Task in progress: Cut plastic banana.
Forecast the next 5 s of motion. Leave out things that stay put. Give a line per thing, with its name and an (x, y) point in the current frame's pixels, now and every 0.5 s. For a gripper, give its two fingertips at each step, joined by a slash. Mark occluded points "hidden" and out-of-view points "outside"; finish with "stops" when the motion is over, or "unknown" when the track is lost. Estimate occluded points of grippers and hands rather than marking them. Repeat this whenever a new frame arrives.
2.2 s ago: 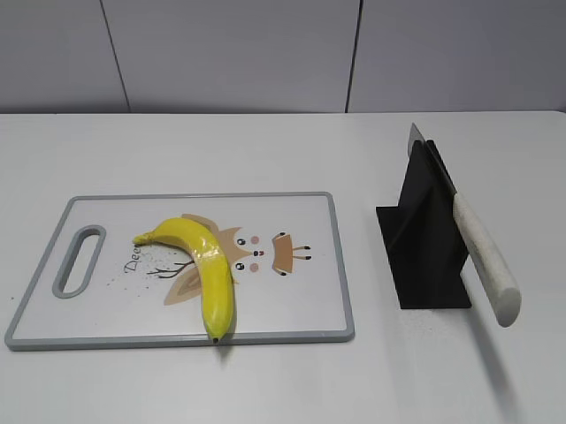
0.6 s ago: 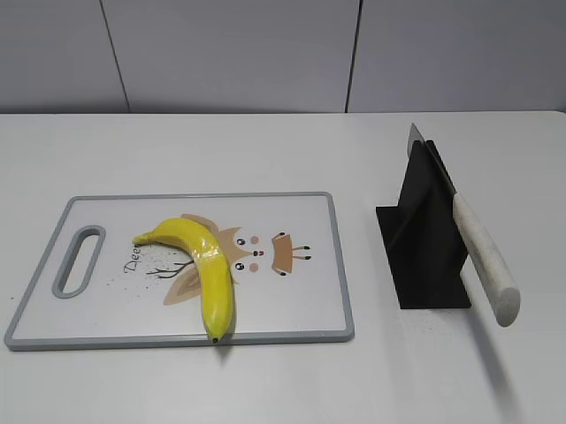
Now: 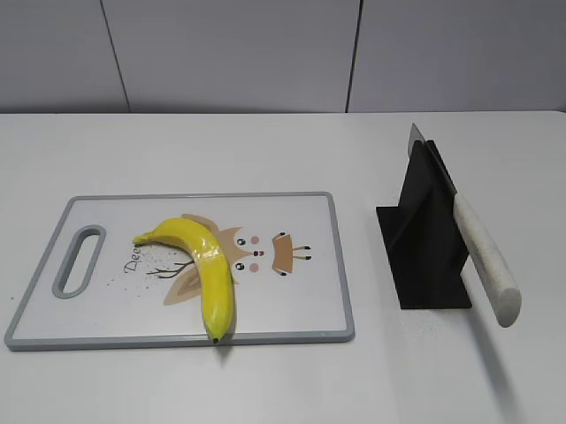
white-handled kitchen knife: (461, 218) (461, 218) (461, 218) (461, 218) (465, 215) (477, 201) (481, 162) (468, 106) (412, 111) (332, 138) (277, 153)
robot's left gripper: outside outside outside outside outside outside outside outside outside outside (104, 97)/(101, 151)
robot's right gripper: outside outside (470, 246)/(526, 243) (444, 278)/(491, 275) (455, 282)/(475, 282) (467, 247)/(488, 248) (488, 196)/(509, 197) (473, 130)/(492, 127) (433, 140)/(446, 129) (384, 171)/(388, 155) (330, 150)/(329, 135)

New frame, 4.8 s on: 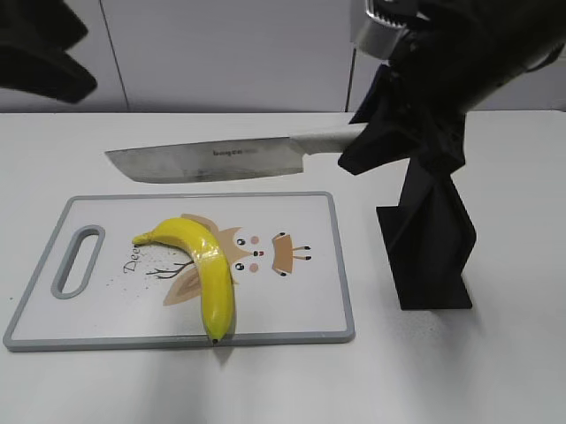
white-handled kitchen knife: (285, 152) (266, 155) (268, 161) (279, 197) (279, 231) (278, 193) (282, 172) (285, 151) (313, 123) (366, 113) (427, 129)
robot's left gripper: (79, 36)/(84, 104) (131, 136)/(128, 182) (145, 182)/(145, 182) (173, 214)/(173, 214) (188, 253)/(188, 253) (179, 220)/(179, 220) (136, 149)/(136, 149) (129, 131)/(132, 174) (26, 61)/(64, 105) outside outside
robot's right gripper: (346, 164)/(346, 148) (322, 159)/(320, 144) (312, 167)/(310, 154) (323, 209)/(321, 196) (331, 245)/(329, 233) (330, 195)/(328, 181) (329, 143)/(327, 128) (335, 144)/(332, 129) (339, 138)/(343, 126) (385, 135)/(397, 130) (425, 129)/(444, 130)

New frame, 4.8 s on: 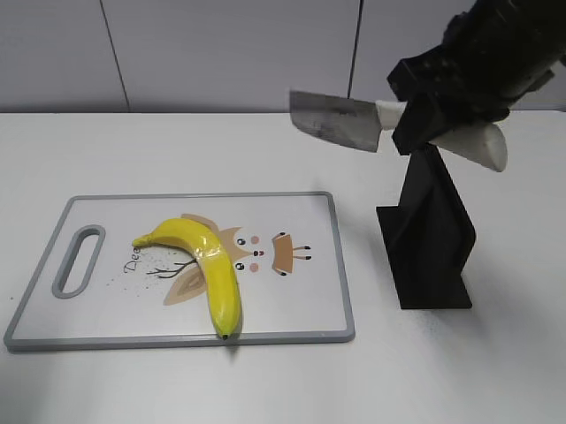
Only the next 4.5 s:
white-handled kitchen knife: (398, 127) (469, 131) (491, 141) (474, 161) (456, 186) (451, 195) stops
robot's right gripper: (399, 144)/(416, 143) (487, 143)/(508, 146) (492, 154)/(513, 157) (467, 181)/(487, 182) (456, 202)/(476, 203) (446, 242)/(512, 240) (520, 210)/outside outside outside outside

